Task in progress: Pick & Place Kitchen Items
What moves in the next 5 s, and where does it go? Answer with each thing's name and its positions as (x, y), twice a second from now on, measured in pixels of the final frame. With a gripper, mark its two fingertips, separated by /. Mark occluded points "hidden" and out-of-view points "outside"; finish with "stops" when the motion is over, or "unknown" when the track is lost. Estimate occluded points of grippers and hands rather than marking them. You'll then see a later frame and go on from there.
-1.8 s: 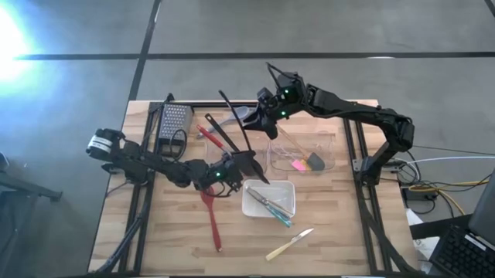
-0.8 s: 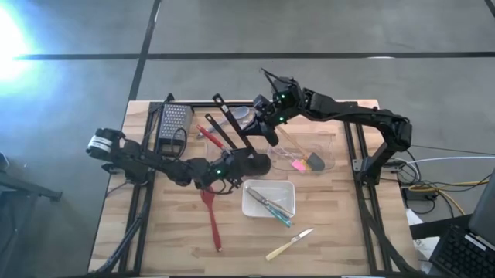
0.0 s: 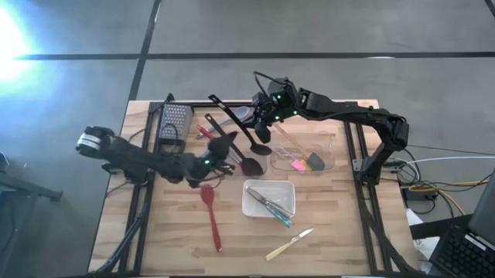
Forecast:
black serving spoon: (241, 130) (231, 130) (231, 139) (231, 147) stops
robot's left gripper: (237, 132)/(236, 134) (205, 120)/(208, 123) (185, 108)/(190, 112) stops
robot's right gripper: (241, 125)/(241, 125) (230, 126)/(230, 125) (222, 134)/(222, 134) (224, 142)/(225, 142) (220, 139)/(222, 136) (255, 100)/(258, 96) (269, 100)/(273, 95) (269, 113)/(274, 104) (266, 120)/(270, 110) (266, 124)/(270, 115) (269, 121)/(273, 113)

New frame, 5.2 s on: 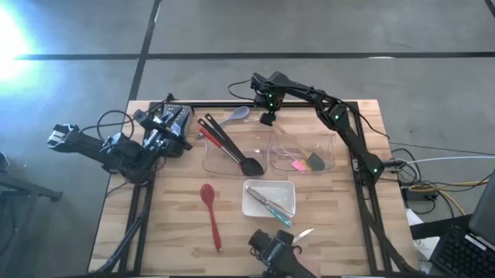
blue spatula with clear handle: (262, 118) (262, 118) (263, 116) (265, 110) (260, 101) hidden hidden hidden hidden hidden hidden
robot's right gripper: (269, 123)/(273, 114) (269, 122)/(272, 114) (270, 118)/(270, 117) (278, 113)/(278, 112) (274, 109)/(274, 108) (292, 127)/(292, 127) (306, 153)/(306, 152) (308, 164)/(308, 164) (304, 165)/(304, 164) (303, 164)/(306, 160) (300, 155)/(305, 150)

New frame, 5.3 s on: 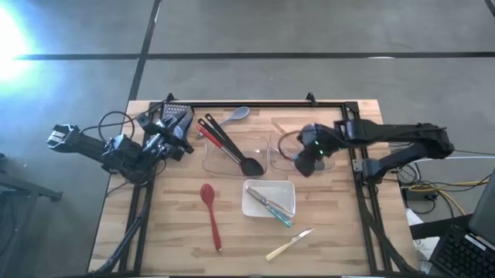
cream-handled knife: (289, 244) (289, 244) hidden hidden hidden hidden hidden (269, 229) (262, 231) (258, 233) (257, 232)
robot's left gripper: (187, 112)/(192, 116) (190, 114)/(196, 119) (194, 117)/(200, 123) (193, 116)/(198, 122) (193, 116)/(198, 122) (193, 116)/(198, 122) (193, 117)/(198, 122) (205, 128)/(209, 135) (235, 186)/(232, 193) (258, 219)/(253, 225) (261, 226)/(254, 232)
robot's right gripper: (296, 161)/(299, 156) (288, 210)/(288, 203) (271, 243)/(269, 236) (276, 259)/(273, 249) (273, 265)/(270, 254) (275, 259)/(273, 253) (271, 258)/(270, 255) (259, 237)/(259, 233) (254, 239)/(254, 235) (257, 245)/(256, 240) (256, 243)/(255, 239)

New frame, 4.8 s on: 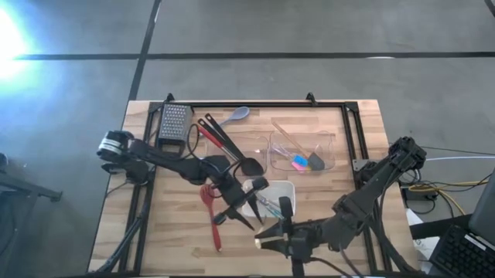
cream-handled knife: (258, 233) (255, 230) (252, 225) (252, 225) (254, 218) (269, 202) (270, 202) (272, 202) (273, 204) stops
robot's left gripper: (262, 224)/(256, 230) (262, 226)/(255, 232) (262, 225)/(257, 230) (260, 228)/(258, 230) (262, 225)/(261, 226) (264, 196)/(264, 197) (278, 198)/(277, 200) (276, 203)/(275, 204) (276, 200)/(271, 207) (257, 187)/(253, 197) (218, 145)/(219, 156)
robot's right gripper: (257, 245)/(256, 240) (254, 240)/(254, 235) (250, 234)/(249, 230) (251, 235)/(250, 230) (276, 232)/(274, 216) (290, 214)/(291, 202) (291, 208)/(292, 199) (292, 206)/(293, 200) (292, 205)/(292, 201) (292, 206)/(292, 201) (290, 201)/(291, 197)

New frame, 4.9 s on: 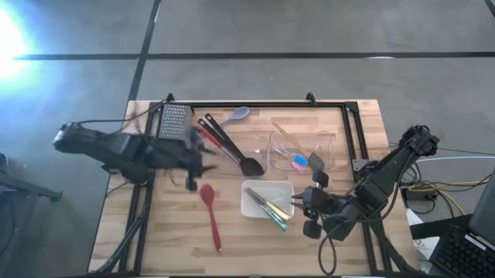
robot's left gripper: (220, 155)/(220, 165) (207, 98)/(209, 103) (214, 89)/(217, 93) (213, 106)/(215, 109) (211, 109)/(213, 113) (216, 105)/(218, 108) (226, 106)/(227, 109) (231, 113)/(234, 120) (226, 115)/(230, 122) (226, 123)/(228, 128) (233, 115)/(233, 116)
robot's right gripper: (291, 203)/(292, 199) (287, 191)/(288, 185) (284, 180)/(286, 175) (289, 176)/(291, 171) (289, 176)/(291, 171) (289, 176)/(291, 171) (288, 174)/(290, 169) (292, 177)/(294, 170) stops

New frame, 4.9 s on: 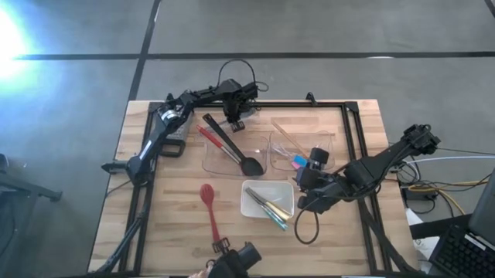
grey silicone spoon: (231, 119) (231, 97) (230, 99) (231, 125) (233, 134) (235, 143) stops
robot's left gripper: (230, 120)/(231, 121) (234, 82)/(234, 83) (229, 98)/(229, 100) (228, 131)/(227, 132) (232, 137)/(231, 138) (232, 145)/(231, 146) (232, 142)/(231, 144) (225, 141)/(220, 151) (209, 154)/(209, 167) (211, 190)/(204, 201) (217, 228)/(208, 235)

